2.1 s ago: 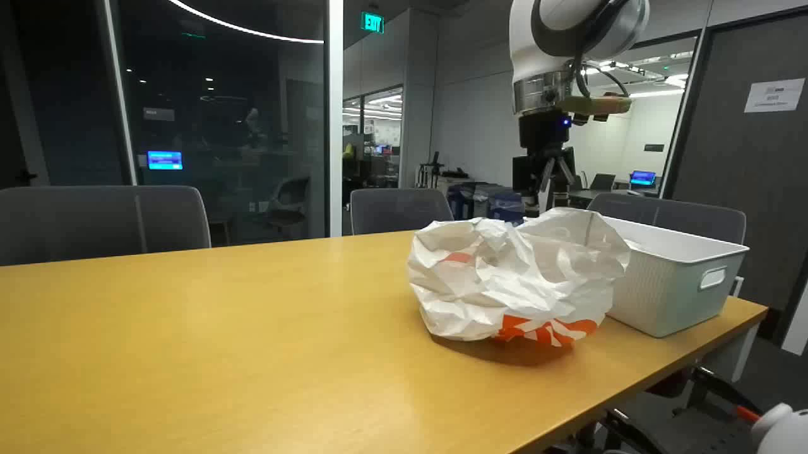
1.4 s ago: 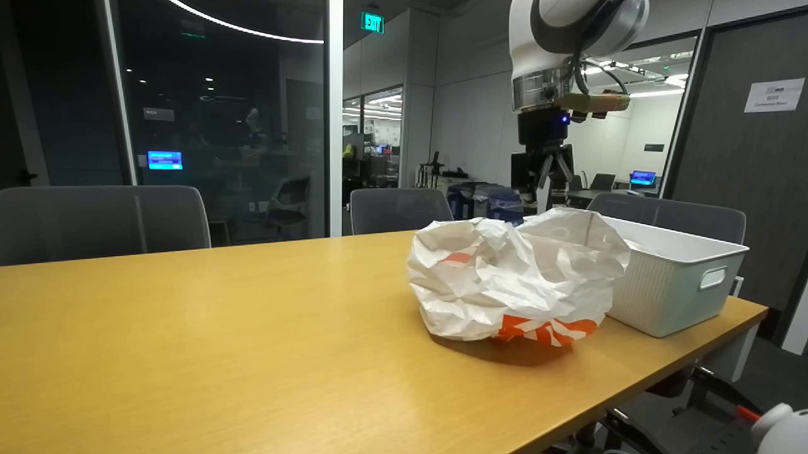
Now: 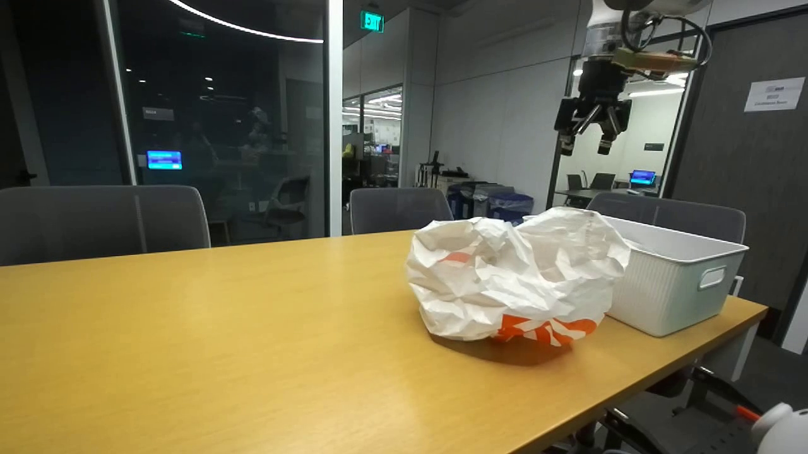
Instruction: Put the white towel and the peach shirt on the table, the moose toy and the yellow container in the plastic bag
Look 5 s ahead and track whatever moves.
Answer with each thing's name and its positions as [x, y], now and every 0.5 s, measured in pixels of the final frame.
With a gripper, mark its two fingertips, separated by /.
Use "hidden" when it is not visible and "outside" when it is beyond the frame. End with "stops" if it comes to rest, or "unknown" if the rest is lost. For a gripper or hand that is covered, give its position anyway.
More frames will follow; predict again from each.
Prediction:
white towel: hidden hidden hidden hidden hidden hidden hidden hidden [640, 253] [621, 219] [614, 185]
gripper: [602, 155]/[568, 157] [605, 178]/[571, 178] [631, 216]/[594, 216] [634, 233]/[597, 231] [635, 239]/[597, 238] [635, 256]/[599, 256] [628, 266]/[604, 266] [622, 264]/[614, 264] [631, 241]/[625, 241] [623, 195]/[617, 195] [620, 147]/[613, 148]

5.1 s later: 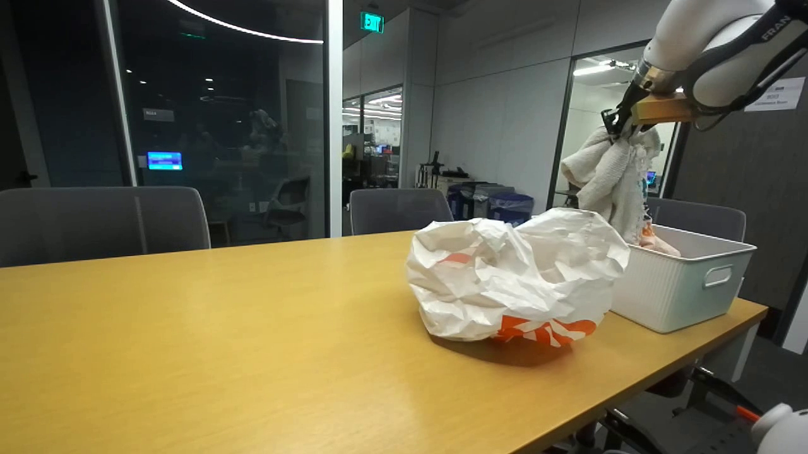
white towel: [614, 180] [602, 156] [574, 138] [545, 121] [523, 114] [518, 135] [514, 158] [505, 186] hidden hidden hidden
peach shirt: [648, 235] [630, 218] [592, 209] [552, 201] [520, 199] [512, 210] [504, 224] hidden hidden hidden hidden
gripper: [620, 142]/[613, 143] [613, 109]/[605, 110] [589, 87]/[582, 88] [554, 63]/[548, 65] [531, 45]/[524, 47] [523, 58]/[517, 60] [520, 105]/[514, 107] [510, 147]/[505, 149] [489, 166]/[482, 169] [504, 168]/[483, 175] [564, 173]/[534, 175]

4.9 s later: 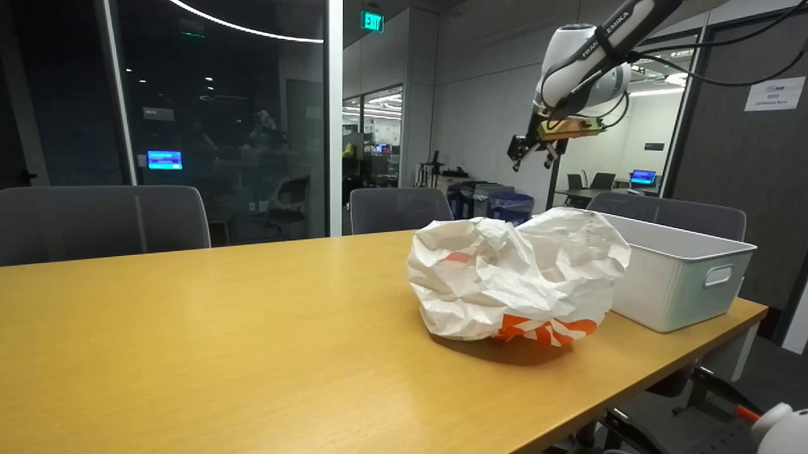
brown moose toy: hidden hidden hidden hidden hidden hidden hidden [606, 224] [593, 191] [578, 168] [563, 162]
gripper: [545, 167]/[516, 171] [605, 197]/[572, 196] [618, 224]/[584, 219] [632, 246]/[596, 242] [625, 253]/[597, 250] [615, 254]/[608, 253] [616, 246]/[613, 246] [618, 206]/[614, 206] [612, 155]/[608, 156] [597, 131]/[593, 132] [581, 127]/[577, 127]

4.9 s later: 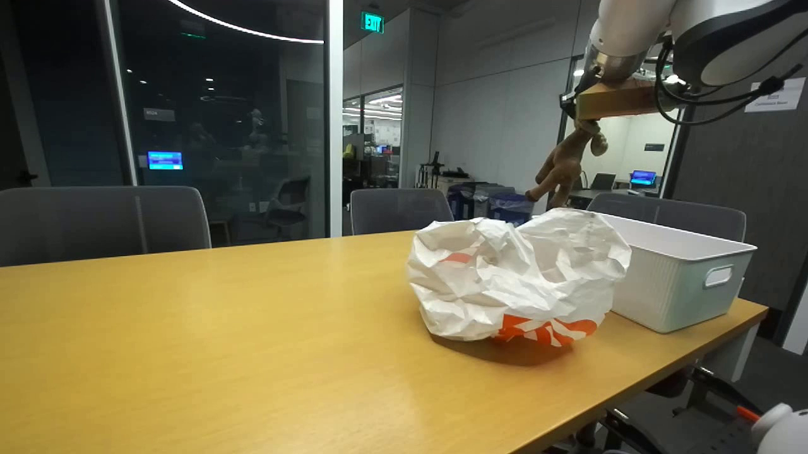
brown moose toy: [566, 163] [555, 161] [535, 159] [536, 185] [536, 210] [542, 238] [552, 267] stops
gripper: [586, 124]/[582, 124] [570, 121]/[566, 121] [546, 120]/[543, 120] [525, 167]/[523, 167] [521, 171]/[519, 171] [536, 198]/[532, 199] [545, 195]/[528, 197] [590, 186]/[561, 186] [625, 188]/[589, 185] [624, 190]/[588, 187] [622, 183]/[587, 179]

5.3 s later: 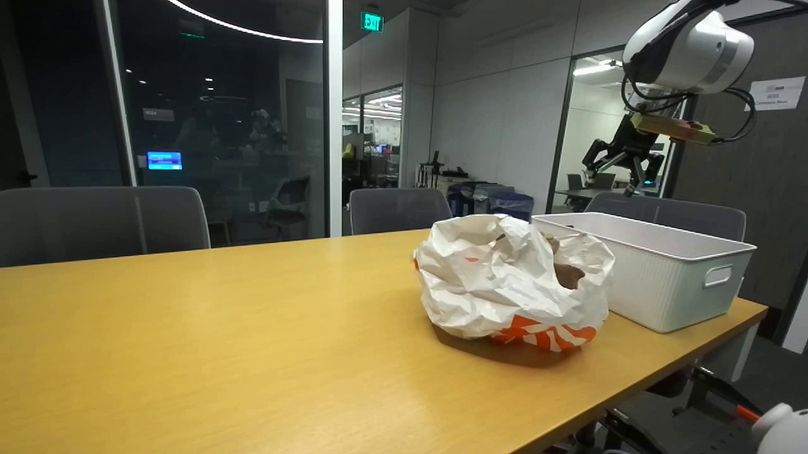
gripper: [627, 196]/[590, 188] [627, 198]/[590, 190] [645, 213]/[607, 204] [638, 224]/[603, 211] [651, 244]/[615, 230] [650, 254]/[615, 242] [656, 268]/[621, 257] [659, 268]/[624, 257] [653, 273]/[618, 262] [647, 279]/[621, 272] [650, 269]/[627, 263]

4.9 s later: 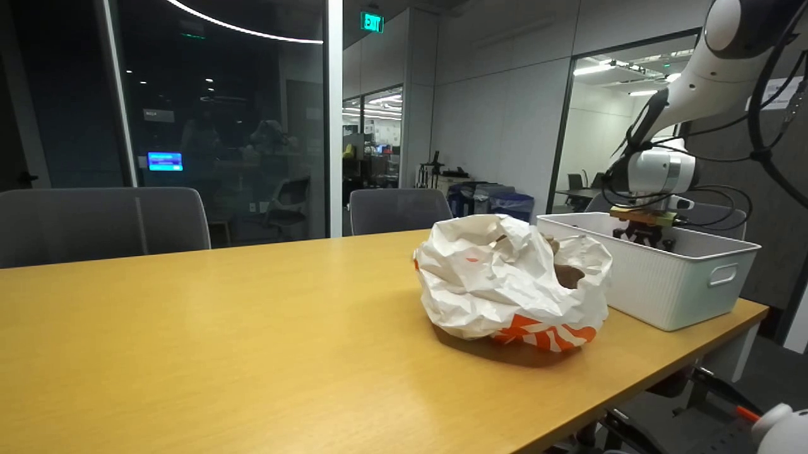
yellow container: hidden [649, 217] [629, 194] [589, 195] [575, 219] [568, 248] hidden hidden hidden hidden hidden
gripper: [649, 273]/[626, 267] [657, 230]/[632, 224] [642, 200]/[616, 197] [598, 201]/[574, 199] [584, 222]/[562, 220] [579, 259]/[555, 256] [585, 251]/[547, 244] [613, 227]/[573, 218] [602, 220]/[563, 211] [629, 206]/[589, 196] [641, 215]/[601, 204]

